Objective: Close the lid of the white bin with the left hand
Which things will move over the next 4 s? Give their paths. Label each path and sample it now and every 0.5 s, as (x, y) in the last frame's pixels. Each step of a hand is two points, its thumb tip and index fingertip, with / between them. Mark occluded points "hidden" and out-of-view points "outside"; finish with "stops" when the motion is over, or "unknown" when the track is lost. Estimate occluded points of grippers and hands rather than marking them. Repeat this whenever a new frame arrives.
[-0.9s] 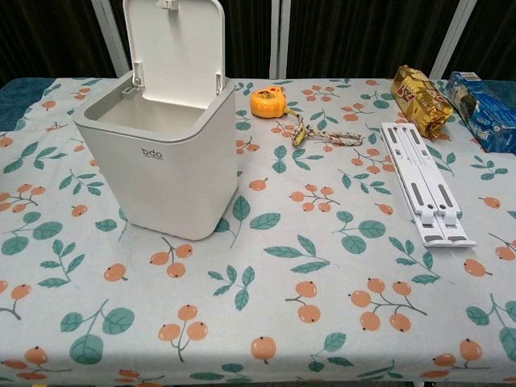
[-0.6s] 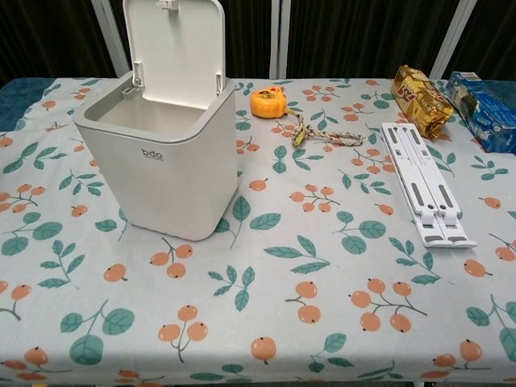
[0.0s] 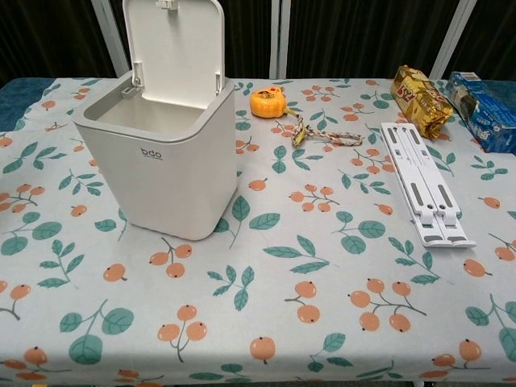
white bin lid: (176, 50) (176, 50) (176, 50) (167, 52) (157, 64) (151, 87) (155, 101) stops
left robot hand: outside outside (96, 1)/(137, 0) (87, 4)/(134, 14) (73, 20)/(131, 42) (65, 57)/(133, 83) (78, 88)/(141, 105) (62, 66)/(118, 67) (27, 18)/(77, 0)

